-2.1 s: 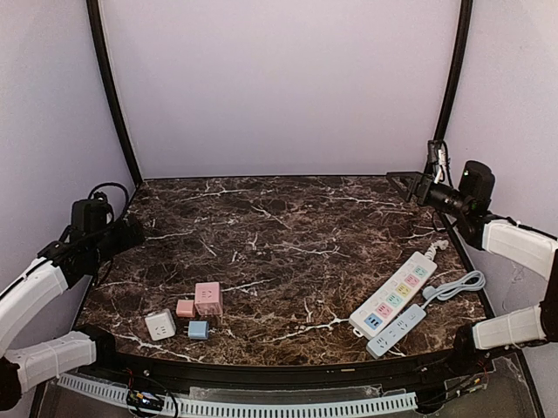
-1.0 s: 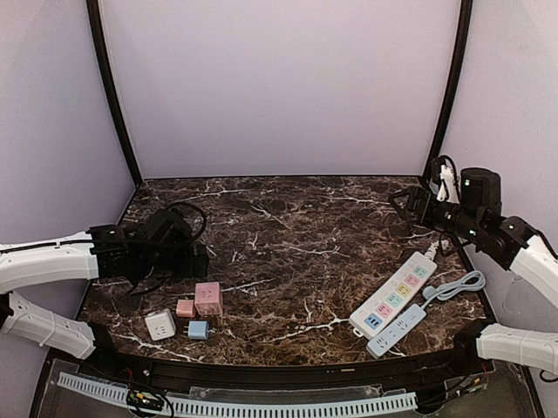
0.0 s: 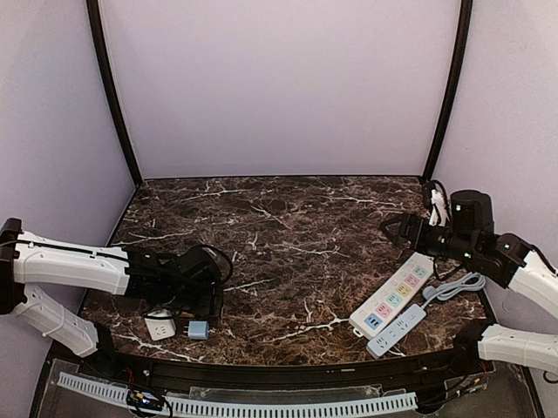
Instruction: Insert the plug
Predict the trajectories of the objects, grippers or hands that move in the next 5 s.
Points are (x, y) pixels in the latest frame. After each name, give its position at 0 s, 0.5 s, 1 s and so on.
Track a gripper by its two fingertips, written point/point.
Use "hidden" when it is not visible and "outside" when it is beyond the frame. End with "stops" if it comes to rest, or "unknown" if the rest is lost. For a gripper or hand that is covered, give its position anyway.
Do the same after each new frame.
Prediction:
pink cube socket adapter: hidden hidden (250, 269) (270, 252) (273, 260) (273, 261) (278, 261) (305, 262) (351, 267) (373, 281) (388, 294)
robot's left gripper: (189, 300)/(222, 304) (202, 295)/(223, 298) (234, 265)/(254, 275) (258, 244)/(274, 264) (261, 251)/(273, 275) (267, 253)/(277, 278) (267, 254)/(278, 280) (238, 231)/(264, 270) (189, 213)/(224, 229) (183, 221)/(218, 230) (186, 223)/(220, 233)
robot's right gripper: (381, 226)/(406, 234) (378, 229)/(403, 237) (349, 240)/(372, 242) (307, 253)/(330, 249) (276, 261)/(301, 256) (264, 272)/(289, 266) (266, 270)/(285, 267) (300, 263)/(321, 256) (350, 278)/(371, 266) (370, 286)/(391, 275) (383, 301)/(404, 291)

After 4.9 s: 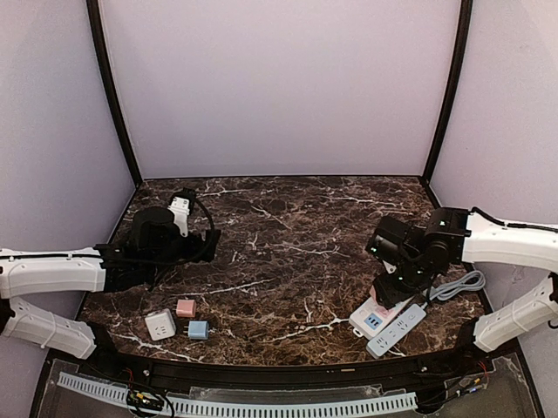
pink cube socket adapter: (385, 293) (394, 298) (398, 300) (406, 307) (382, 308) (359, 295) (362, 281) (363, 275) (362, 276) stops
white power strip with coloured sockets: (393, 295) (393, 295) (393, 295) (393, 295) (386, 289) (380, 281) stops
robot's right gripper: (380, 299)/(401, 289) (388, 307)/(410, 298) (392, 309)/(414, 301) (400, 315)/(422, 308) (372, 314)/(393, 306) (351, 300)/(372, 291) (356, 286)/(377, 278) (356, 279)/(375, 271) (357, 282)/(377, 274) stops

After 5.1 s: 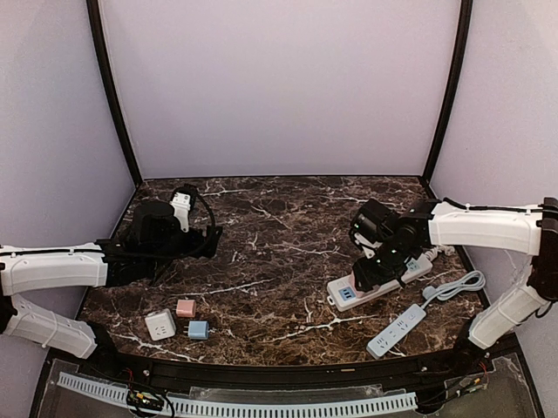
pink cube socket adapter: (365, 280) (364, 280) (364, 280) (330, 278) (303, 268) stops
small pink plug: (186, 308) (186, 308) (186, 308) (186, 308) (186, 308) (186, 308) (186, 308) (186, 308) hidden hidden (200, 312)
white power strip with coloured sockets: (380, 281) (380, 281) (380, 280) (348, 274) (322, 266) stops
robot's left gripper: (188, 220)/(221, 229) (188, 220)/(221, 229) (188, 220)/(221, 229) (182, 217)/(216, 224) (180, 218)/(214, 225) (176, 238)/(206, 240) (171, 271)/(201, 268) (174, 303)/(202, 303) (178, 309)/(199, 310) (185, 308)/(204, 309) (182, 300)/(210, 304)
robot's right gripper: (359, 286)/(378, 278) (358, 287)/(378, 279) (356, 290)/(375, 281) (321, 286)/(340, 277) (293, 276)/(312, 266) (281, 255)/(314, 243) (309, 272)/(342, 259) (320, 274)/(351, 262) stops

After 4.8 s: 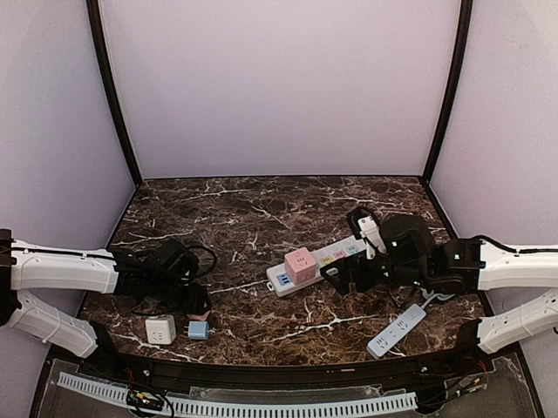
small pink plug: (200, 312) (201, 313) (211, 312) (238, 315) (245, 315) (246, 315) (245, 316) (245, 318) (248, 317) (261, 302) (277, 284)
robot's left gripper: (189, 306)/(211, 307) (180, 301)/(206, 305) (200, 315)/(222, 318) (234, 316)/(256, 319) (217, 289)/(241, 305) (228, 282)/(237, 310) (241, 301)/(237, 330) (247, 307)/(240, 334) (244, 310)/(240, 327) (252, 300)/(251, 315) (276, 272)/(279, 287)
robot's right gripper: (322, 271)/(352, 259) (319, 272)/(349, 260) (327, 271)/(356, 259) (330, 272)/(360, 260) (334, 271)/(363, 259) (340, 271)/(367, 259) (340, 276)/(366, 263) (340, 276)/(365, 263) (340, 277)/(365, 264) (339, 277)/(364, 264) (324, 275)/(351, 270)

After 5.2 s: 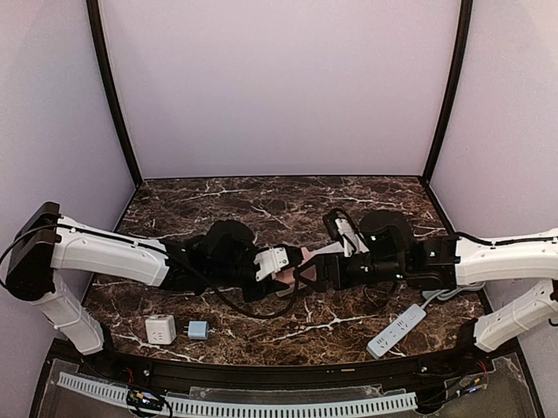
small pink plug: (285, 275) (290, 273) (292, 272) (294, 270) (296, 264) (309, 252) (336, 223) (355, 216) (359, 214) stops
robot's left gripper: (283, 271)/(287, 287) (289, 270)/(293, 287) (290, 265)/(295, 282) (287, 264)/(293, 281) (286, 262)/(292, 279) (279, 252)/(293, 292) (267, 243)/(293, 273) (269, 262)/(303, 278) (285, 257)/(323, 267) (284, 260)/(323, 259) (291, 259)/(322, 257)
robot's right gripper: (295, 274)/(320, 271) (286, 274)/(303, 272) (281, 271)/(293, 270) (281, 275)/(293, 273) (282, 271)/(290, 270) (298, 255)/(306, 254) (336, 223)/(345, 221) (350, 218)/(359, 217) (354, 216)/(363, 215) stops

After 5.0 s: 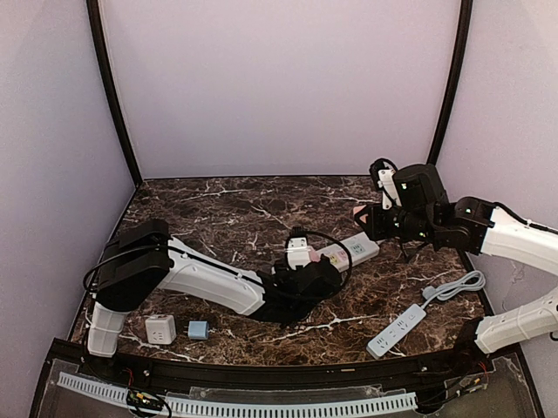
pink cube socket adapter: (306, 263) (290, 260) (250, 258) (247, 258) (247, 258) (247, 258) (247, 258) (247, 258) (247, 258) (250, 262) (255, 269)
small pink plug: (363, 215) (362, 215) (350, 225) (325, 229) (301, 228) (282, 243) (282, 254) (281, 254) (281, 255) (285, 260) (290, 266)
white power strip with coloured sockets: (326, 263) (315, 263) (280, 262) (278, 264) (278, 264) (278, 264) (278, 264) (278, 264) (278, 264) (281, 267) (287, 273)
robot's left gripper: (291, 259)/(322, 257) (279, 258)/(304, 257) (239, 255)/(263, 257) (231, 255)/(266, 264) (214, 220)/(251, 226) (178, 218)/(212, 221) (167, 221)/(200, 222) stops
robot's right gripper: (357, 216)/(366, 215) (357, 216)/(366, 215) (346, 226)/(355, 224) (326, 232)/(333, 228) (300, 234)/(304, 226) (287, 254)/(287, 246) (285, 261)/(283, 253) (283, 261)/(281, 253) (283, 262)/(281, 254) (285, 267)/(284, 259) (291, 275)/(290, 267)

